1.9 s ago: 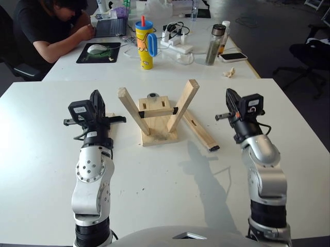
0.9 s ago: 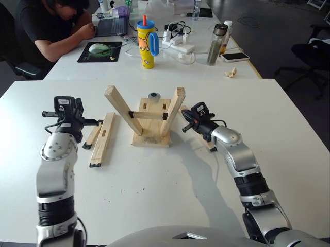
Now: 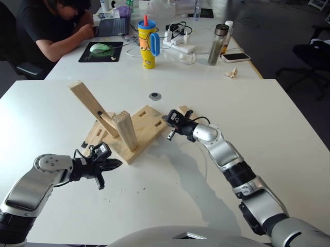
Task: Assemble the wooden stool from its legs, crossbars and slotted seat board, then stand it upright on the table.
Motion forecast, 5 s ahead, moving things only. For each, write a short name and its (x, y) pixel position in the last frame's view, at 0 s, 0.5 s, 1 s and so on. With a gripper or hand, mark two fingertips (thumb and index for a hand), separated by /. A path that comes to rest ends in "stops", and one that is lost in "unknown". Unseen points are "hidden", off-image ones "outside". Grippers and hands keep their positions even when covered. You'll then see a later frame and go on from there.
wooden seat board with two legs: (123, 126) (123, 126) (136, 120) (137, 120) (138, 121) (138, 120) (143, 119) (155, 115) stops
left gripper: (122, 162)/(122, 164) (122, 162)/(123, 164) (117, 142)/(119, 144) (123, 137)/(125, 139) (129, 132)/(130, 134) (117, 133)/(119, 136) (126, 133)/(128, 135) (131, 130)/(134, 132) (110, 132)/(116, 135) (90, 133)/(98, 138) (86, 137)/(94, 141)
right gripper: (162, 118)/(163, 116) (163, 119)/(164, 117) (172, 121)/(172, 119) (162, 135)/(162, 133) (152, 148)/(153, 146) (154, 151)/(155, 149) (153, 151)/(154, 149) (153, 145)/(155, 143) (154, 137)/(158, 133) (155, 128)/(162, 122) (155, 127)/(162, 120)
hand on the left: (91, 25)/(94, 29) (89, 26)/(92, 30) (96, 28)/(100, 34) (94, 29)/(98, 34) (92, 29)/(96, 35) (94, 28)/(98, 33) (94, 26)/(98, 30) stops

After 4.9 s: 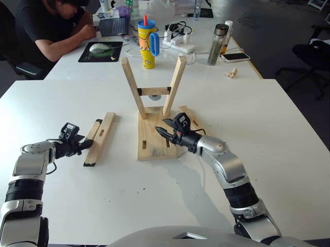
short crossbar with black ends: (92, 133) (95, 133) (96, 108) (139, 119) (153, 126) (159, 123) (182, 120) (197, 111) (202, 110) (201, 111) (200, 112)
left gripper: (85, 136)/(93, 141) (92, 139)/(95, 141) (90, 115)/(97, 118) (131, 127)/(138, 131) (145, 133)/(153, 138) (141, 129)/(150, 134) (127, 117)/(142, 121) (130, 115)/(144, 119) stops
right gripper: (155, 127)/(162, 119) (155, 128)/(162, 120) (159, 119)/(164, 116) (156, 111)/(160, 108) (157, 109)/(161, 106) (164, 107)/(168, 105) (188, 103)/(192, 101) (203, 95)/(207, 93) (207, 94)/(210, 92) (204, 95)/(208, 93) (202, 98)/(207, 96)
hand on the left: (93, 26)/(96, 30) (93, 26)/(97, 30) (92, 27)/(95, 31) (93, 26)/(96, 30) (93, 26)/(96, 30) (93, 26)/(96, 30) (92, 25)/(96, 30) (91, 25)/(94, 30) (85, 23)/(89, 26) (73, 17)/(77, 17) (68, 17)/(72, 15)

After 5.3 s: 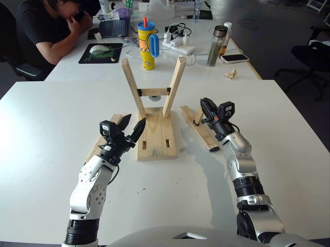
short crossbar with black ends: (200, 114) (200, 112) (202, 111) (203, 110) (203, 111) (203, 112) (204, 111) (203, 111) (203, 111) (204, 110) (221, 86)
slotted wooden leg: (200, 129) (199, 128) (200, 128) (200, 128) (200, 128) (200, 128) (200, 128) (200, 128) (200, 128) (200, 127) (210, 102)
left gripper: (131, 114)/(145, 118) (130, 114)/(144, 117) (131, 115)/(146, 118) (133, 112)/(146, 115) (132, 112)/(146, 115) (133, 109)/(147, 113) (133, 107)/(147, 111) (121, 108)/(139, 111) (124, 109)/(146, 113) (126, 109)/(148, 113) (128, 107)/(148, 111)
right gripper: (201, 100)/(206, 98) (198, 103)/(207, 100) (208, 44)/(215, 42) (220, 31)/(223, 29) (195, 76)/(197, 74) (196, 78)/(199, 76) (224, 36)/(228, 34) (222, 120)/(228, 117) (203, 130)/(213, 125) (200, 133)/(210, 128) (209, 113)/(220, 109)
hand on the left: (68, 19)/(72, 17) (68, 18)/(73, 16) (75, 20)/(80, 20) (94, 23)/(98, 28) (95, 24)/(98, 28) (79, 17)/(87, 16) (81, 21)/(87, 25) (81, 22)/(87, 27) (83, 21)/(88, 26) stops

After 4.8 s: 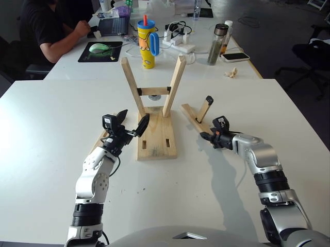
wooden seat board with two legs: (155, 115) (155, 115) (155, 115) (155, 115) (155, 115) (155, 115) (155, 115) (155, 112) (155, 109) (157, 107) (157, 107)
short crossbar with black ends: (205, 110) (246, 50) (256, 1) (211, 56) (203, 73) (202, 77) (201, 81) (168, 80) (134, 79) (142, 87) (158, 104)
slotted wooden leg: (201, 126) (224, 66) (229, 25) (179, 78) (175, 98) (175, 102) (174, 107) (143, 102) (111, 97) (120, 103) (135, 114)
left gripper: (127, 110)/(149, 114) (130, 102)/(146, 106) (141, 100)/(155, 103) (149, 79)/(158, 81) (154, 74)/(159, 73) (155, 79)/(161, 79) (156, 85)/(162, 85) (127, 83)/(133, 84) (99, 80)/(104, 83) (111, 86)/(116, 91) (132, 97)/(138, 106)
right gripper: (200, 134)/(210, 129) (221, 82)/(234, 80) (228, 40)/(239, 39) (190, 100)/(199, 95) (192, 118)/(199, 111) (194, 122)/(197, 113) (195, 126)/(195, 116) (185, 138)/(186, 124) (175, 150)/(177, 132) (175, 138)/(183, 123) (165, 129)/(177, 124)
hand on the left: (85, 22)/(90, 26) (85, 21)/(89, 25) (83, 19)/(88, 19) (71, 0)/(75, 1) outside outside outside outside outside outside outside

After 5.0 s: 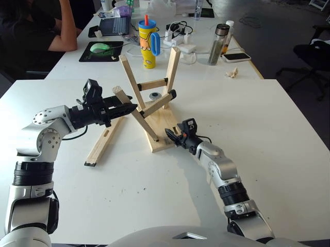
short crossbar with black ends: (158, 104) (160, 105) (165, 112) (170, 114) (170, 117) (170, 116) (170, 116) (169, 115) (170, 114) (170, 114) (156, 117)
slotted wooden leg: (135, 114) (136, 113) (140, 117) (147, 117) (148, 121) (148, 119) (147, 120) (147, 119) (146, 118) (146, 118) (130, 117)
left gripper: (132, 97)/(138, 106) (134, 97)/(139, 107) (141, 103)/(145, 115) (148, 104)/(153, 115) (139, 124)/(145, 136) (121, 126)/(130, 137) outside (137, 78)/(144, 79) (95, 124)/(107, 125) (94, 134)/(107, 137) (94, 141)/(107, 144)
right gripper: (165, 129)/(177, 124) (164, 131)/(176, 125) (162, 135)/(174, 128) (161, 140)/(172, 132) (164, 136)/(174, 129) (162, 134)/(174, 128) (162, 134)/(174, 128) (165, 134)/(176, 127) (178, 138)/(189, 129) (180, 147)/(189, 137) (168, 156)/(175, 144)
hand on the left: outside outside outside outside (64, 3)/(72, 6) (51, 3)/(55, 0) outside (47, 7)/(47, 1) outside (56, 2)/(61, 0) (78, 15)/(82, 17)

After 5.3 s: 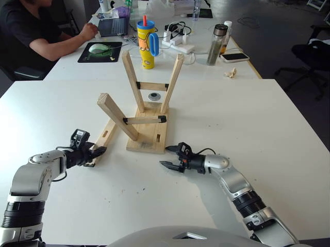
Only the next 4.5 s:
slotted wooden leg: (104, 139) (101, 136) (99, 132) (72, 60) (134, 21) (211, 75) (205, 127) (205, 133) (200, 132) (199, 112)
left gripper: (95, 144)/(106, 148) (93, 141)/(103, 144) (90, 137)/(101, 141) (64, 75)/(81, 74) (120, 42)/(141, 42) (178, 109)/(190, 118) (175, 140)/(184, 152) (175, 144)/(184, 157) (171, 139)/(179, 152) (147, 142)/(159, 157)
right gripper: (159, 162)/(165, 148) (169, 156)/(176, 144) (179, 151)/(187, 140) (203, 125)/(215, 119) (209, 105)/(219, 101) (220, 112)/(213, 107) (232, 105)/(215, 101) (222, 114)/(212, 110) (212, 117)/(209, 113) (206, 102)/(208, 97)
hand on the left: (94, 24)/(98, 29) (95, 25)/(99, 30) (96, 26)/(99, 31) (96, 27)/(100, 31) (91, 30)/(95, 32) (99, 33)/(106, 36) (97, 27)/(101, 31) stops

